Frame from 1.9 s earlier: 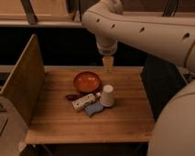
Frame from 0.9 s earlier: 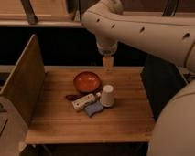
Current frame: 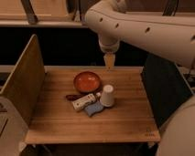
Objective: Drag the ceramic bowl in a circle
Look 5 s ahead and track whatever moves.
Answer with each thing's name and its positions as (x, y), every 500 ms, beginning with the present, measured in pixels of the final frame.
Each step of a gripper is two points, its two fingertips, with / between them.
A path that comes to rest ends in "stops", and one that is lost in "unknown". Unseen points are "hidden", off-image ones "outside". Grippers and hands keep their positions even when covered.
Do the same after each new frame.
robot's right gripper: (110, 70)/(111, 47) (114, 54)/(127, 32) (117, 54)/(135, 38) (103, 60)/(120, 44) (95, 69)/(109, 54) (102, 72)/(115, 59) (102, 72)/(115, 60) (94, 77)/(105, 66) (94, 82)/(105, 72) (94, 82)/(105, 72) (86, 85)/(95, 76)

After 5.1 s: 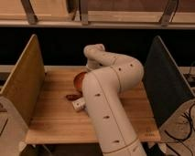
red ceramic bowl: (87, 83) (90, 79) (86, 83) (82, 85) (79, 87) (85, 89) (86, 87) (82, 85) (86, 85) (89, 84) (88, 86)
dark red utensil: (82, 96) (82, 96) (82, 97) (80, 99) (79, 102) (80, 105) stops
white bottle: (85, 102) (85, 102) (85, 102) (86, 104) (87, 106) hidden hidden hidden hidden (92, 113) hidden
blue sponge: (94, 109) hidden hidden hidden hidden hidden hidden (106, 114) (106, 114) (106, 114) hidden
robot's right gripper: (86, 86)/(95, 76) (88, 87)/(98, 79) (88, 86)/(99, 78) (90, 86)/(94, 82) (88, 84)/(90, 82) (96, 85)/(97, 83) (91, 81)/(93, 79) (83, 79)/(84, 78) (91, 83)/(93, 81) (97, 80)/(99, 78) (87, 79)/(88, 77)

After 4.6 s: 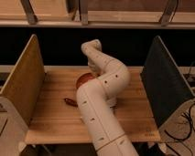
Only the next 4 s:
red ceramic bowl: (90, 84) (88, 87) (86, 89) (92, 86) (84, 84) (83, 86) (84, 89) stops
robot's right gripper: (96, 79)/(97, 77) (85, 80)/(86, 78) (89, 83)/(90, 81) (99, 81)/(100, 79) (89, 78)/(91, 76) (87, 79)/(88, 77) (89, 82)/(91, 79) stops

